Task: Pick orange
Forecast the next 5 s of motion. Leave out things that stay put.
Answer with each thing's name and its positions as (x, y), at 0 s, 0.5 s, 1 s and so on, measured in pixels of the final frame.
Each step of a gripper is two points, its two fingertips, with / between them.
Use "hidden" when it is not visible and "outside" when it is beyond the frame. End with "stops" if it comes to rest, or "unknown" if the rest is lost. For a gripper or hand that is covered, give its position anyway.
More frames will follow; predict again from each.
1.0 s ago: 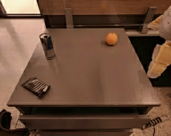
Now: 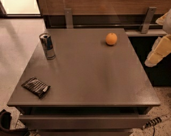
robot gripper: (148, 64)/(157, 22) (141, 56)/(163, 23) (134, 47)/(160, 20) (129, 42)/(157, 18) (129, 42)/(156, 18) (124, 41)/(148, 22) (119, 41)/(140, 26) (114, 42)/(132, 29) (110, 43)/(126, 32) (107, 44)/(121, 33) (106, 43)/(116, 35)

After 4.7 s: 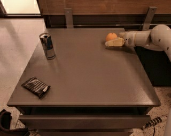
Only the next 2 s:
orange: (111, 39) (112, 38) (112, 37) (111, 37) (110, 35)
robot gripper: (106, 44)/(120, 34) (106, 42)/(115, 35) (106, 41)/(113, 36) (106, 41)/(112, 35) (104, 39)/(111, 33)

